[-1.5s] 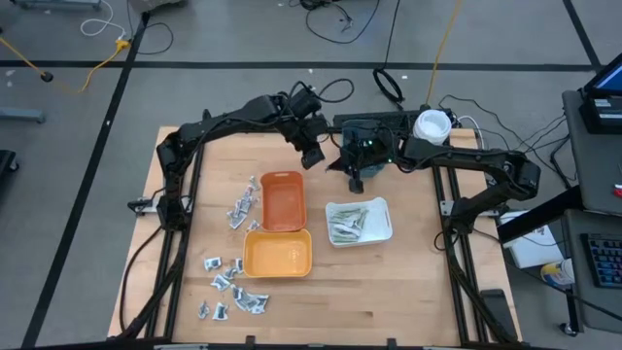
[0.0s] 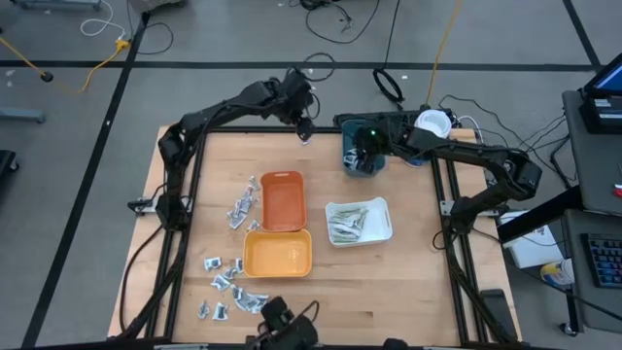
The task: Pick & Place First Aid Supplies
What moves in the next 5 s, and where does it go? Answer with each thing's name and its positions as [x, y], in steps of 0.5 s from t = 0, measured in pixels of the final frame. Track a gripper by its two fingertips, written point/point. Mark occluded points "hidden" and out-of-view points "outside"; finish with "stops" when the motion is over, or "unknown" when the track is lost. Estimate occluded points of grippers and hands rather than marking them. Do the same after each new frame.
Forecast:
small white sachet: [305, 141] hidden hidden hidden hidden hidden hidden [313, 150] [320, 158] [327, 156] [348, 152]
robot's left gripper: [299, 114]/[308, 124] [296, 126]/[304, 135] [300, 134]/[308, 142] [300, 139]/[308, 145] [309, 144]/[310, 145] [307, 143]/[307, 144] [299, 136]/[299, 136] [310, 149]/[310, 149] [319, 155]/[319, 155] [321, 153]/[321, 154] [315, 139]/[317, 153]
robot's right gripper: [355, 145]/[360, 132] [351, 143]/[356, 131] [345, 147]/[351, 135] [339, 145]/[344, 133] [332, 146]/[337, 133] [331, 149]/[336, 136] [329, 151]/[335, 139] [326, 151]/[330, 138] [325, 153]/[326, 146] [326, 154]/[326, 154] [350, 139]/[350, 139]

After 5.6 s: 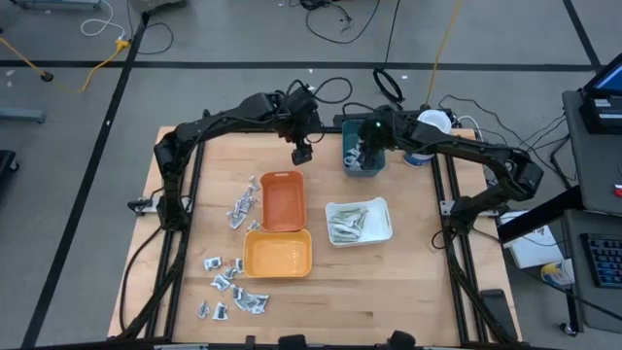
robot's left gripper: [308, 134]/[312, 151] [312, 138]/[315, 156] [316, 144]/[316, 161] [318, 149]/[318, 166] [327, 149]/[327, 166] [330, 149]/[332, 166] [328, 149]/[332, 166] [289, 141]/[298, 157] [254, 144]/[268, 157] [230, 153]/[248, 160] [240, 177]/[256, 172]
robot's right gripper: [358, 139]/[363, 130] [353, 143]/[362, 130] [378, 173]/[386, 161] [391, 179]/[398, 166] [399, 172]/[408, 161] [399, 166]/[409, 155] [395, 171]/[404, 160] stops

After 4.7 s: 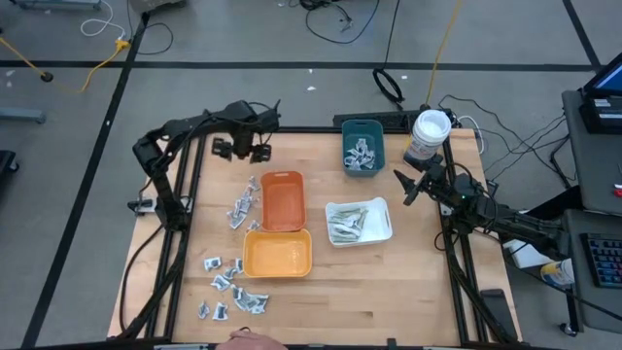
small white sachet: [253, 183] [253, 183] [253, 183] [254, 183] [254, 184] [253, 185] [251, 184] [242, 173] hidden hidden hidden
small white sachet: [248, 193] [248, 193] [248, 193] [249, 194] [245, 190] [242, 185] stops
robot's left gripper: [229, 163]/[248, 164] [247, 184]/[262, 176] [248, 188]/[262, 180] [252, 183]/[257, 181] [251, 183]/[255, 181] [250, 180]/[253, 179] [250, 179]/[250, 179] [242, 168]/[243, 167] [259, 173]/[260, 173] [277, 186]/[277, 186] [280, 200]/[280, 200]

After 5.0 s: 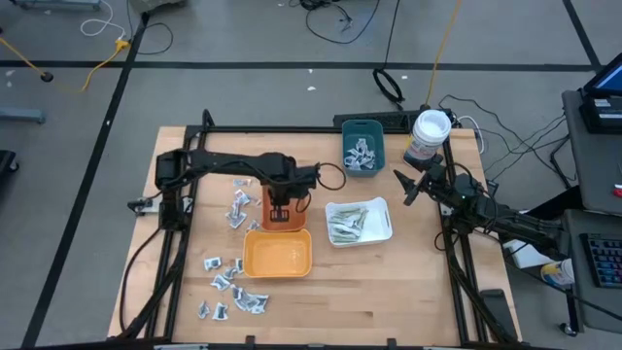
small white sachet: [241, 182] [241, 182] [241, 182] [241, 182] [241, 182] hidden hidden hidden hidden hidden [283, 207]
robot's left gripper: [280, 200]/[280, 200] [273, 194]/[273, 205] [255, 173]/[258, 189] [231, 164]/[238, 176] [238, 173]/[245, 185] [241, 177]/[248, 187] [245, 183]/[245, 184] [233, 179]/[233, 179] [250, 185]/[250, 185] [275, 192]/[275, 192] [285, 202]/[285, 202]

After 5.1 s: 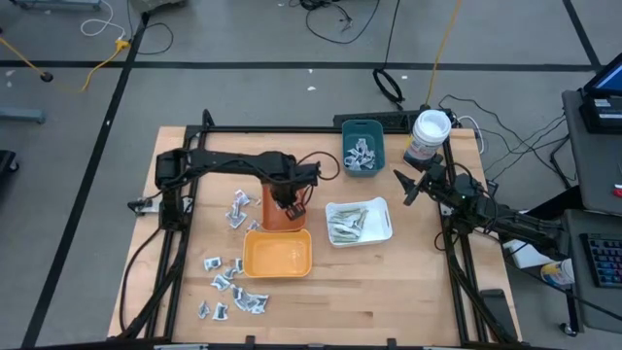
robot's left gripper: [284, 201]/[285, 202] [279, 191]/[285, 203] [270, 187]/[273, 201] [255, 182]/[259, 195] [250, 186]/[257, 197] [253, 188]/[257, 202] [252, 200]/[253, 206] [253, 204]/[253, 204] [244, 200]/[244, 200] [267, 195]/[267, 195] [285, 193]/[285, 193]

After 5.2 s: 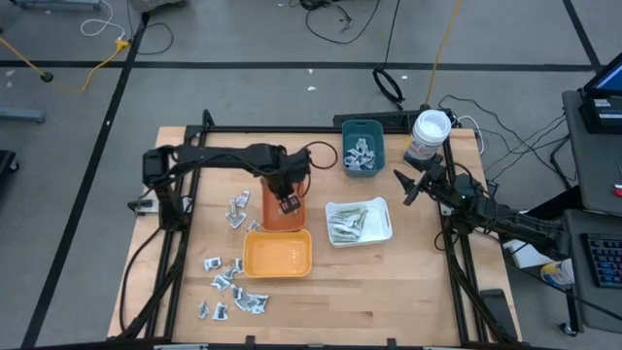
small white sachet: [244, 196] [244, 196] [244, 196] [244, 196] hidden hidden hidden [237, 199] [241, 198] [257, 199] [272, 199]
robot's left gripper: [286, 193]/[286, 193] [288, 193]/[290, 196] [283, 191]/[294, 199] [265, 190]/[278, 196] [234, 189]/[248, 194] [233, 184]/[246, 190] [238, 189]/[244, 193] [241, 193]/[241, 194] [235, 189]/[235, 189] [246, 190]/[246, 190] [274, 189]/[274, 189]

